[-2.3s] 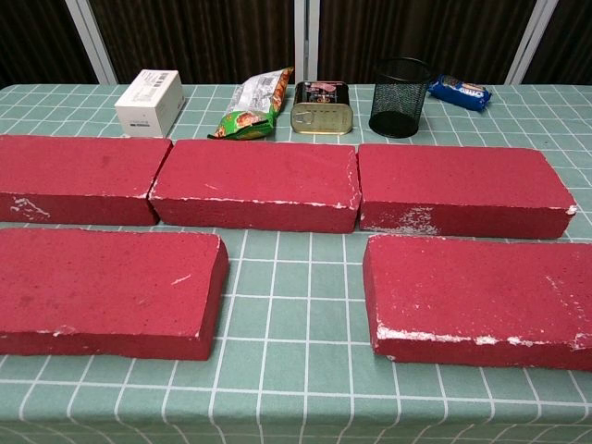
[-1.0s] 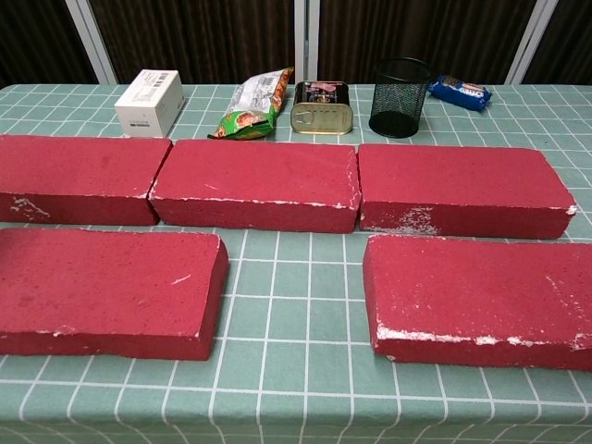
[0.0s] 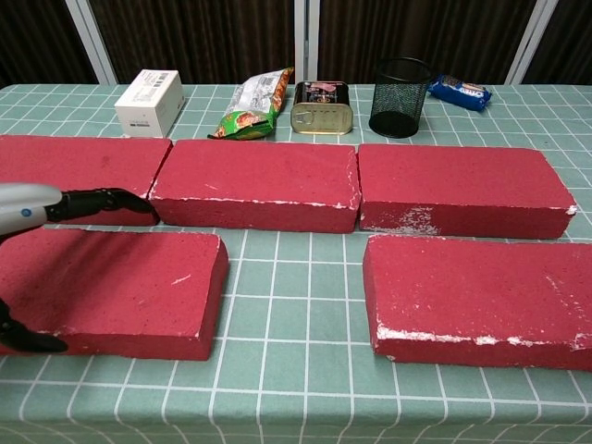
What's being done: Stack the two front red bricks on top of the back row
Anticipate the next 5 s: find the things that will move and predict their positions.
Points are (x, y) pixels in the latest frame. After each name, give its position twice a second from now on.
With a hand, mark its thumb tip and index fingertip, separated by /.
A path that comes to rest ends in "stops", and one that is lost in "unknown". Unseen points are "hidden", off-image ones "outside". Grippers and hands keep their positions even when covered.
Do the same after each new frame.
red brick: (104, 292) (104, 292) (104, 290) (105, 290) (101, 242) (98, 165) (114, 140) (130, 144) (138, 148) (142, 151) (141, 153)
left robot hand: (66, 347)/(157, 219) (83, 348)/(164, 221) (91, 344)/(167, 223) (92, 346)/(168, 224) (81, 297)/(156, 174) (75, 215)/(146, 100) (115, 178)/(179, 89) (138, 176)/(199, 97) (147, 179)/(206, 103) (151, 182)/(210, 107) (151, 184)/(210, 108)

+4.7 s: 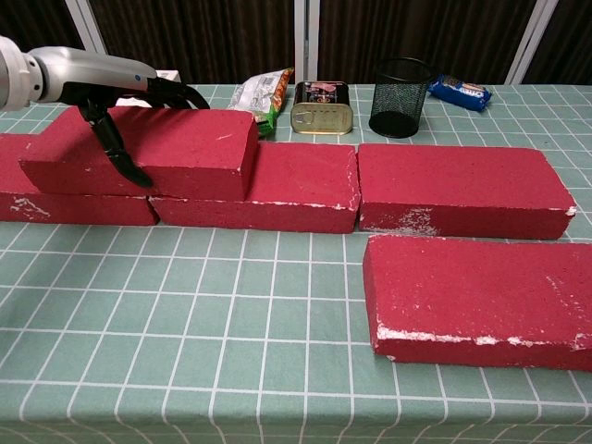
left robot hand: (151, 184)/(209, 110) (152, 184)/(210, 107) (153, 179)/(211, 100) (152, 185)/(214, 105) (151, 185)/(214, 105) (150, 186)/(212, 105) (148, 187)/(211, 107) (148, 188)/(210, 107) (135, 171)/(195, 86) (101, 132)/(159, 36) outside

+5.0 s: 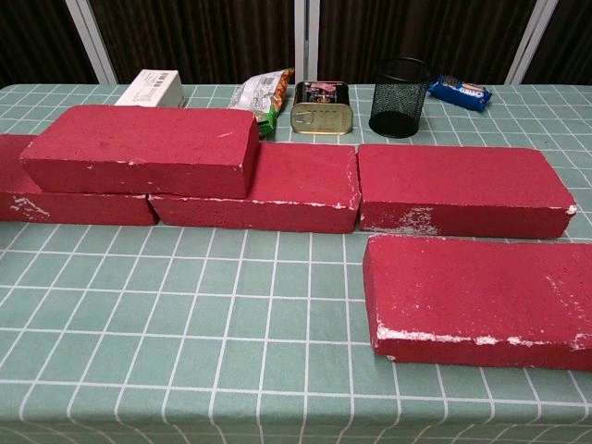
red brick with chipped white edge: (487, 302) (487, 302) (487, 302) (484, 299) (481, 291) (464, 137) (429, 131) (395, 141) (371, 145) (366, 152) (362, 152)
right robot hand: outside (590, 328)/(524, 202) (559, 362)/(465, 226) (547, 360)/(460, 232) (546, 350)/(462, 215) (523, 196)/(457, 56) (459, 172)/(390, 73) (421, 176)/(365, 85) (396, 176)/(344, 92) (390, 181)/(338, 100) (386, 181)/(335, 100)

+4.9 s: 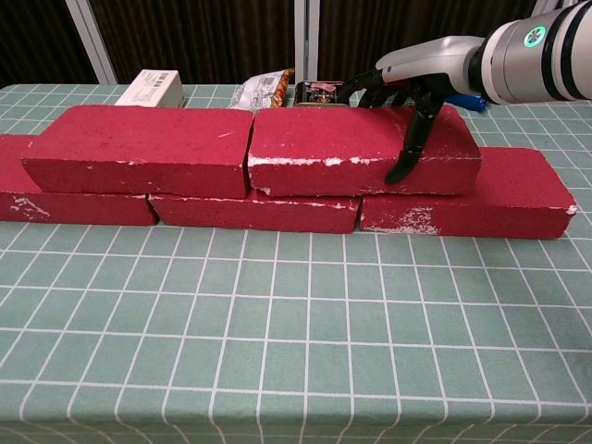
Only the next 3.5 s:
right robot hand: (387, 180)/(336, 100) (383, 182)/(334, 101) (380, 185)/(332, 103) (377, 186)/(330, 103) (377, 190)/(329, 108) (380, 176)/(334, 94) (496, 140)/(506, 48) outside

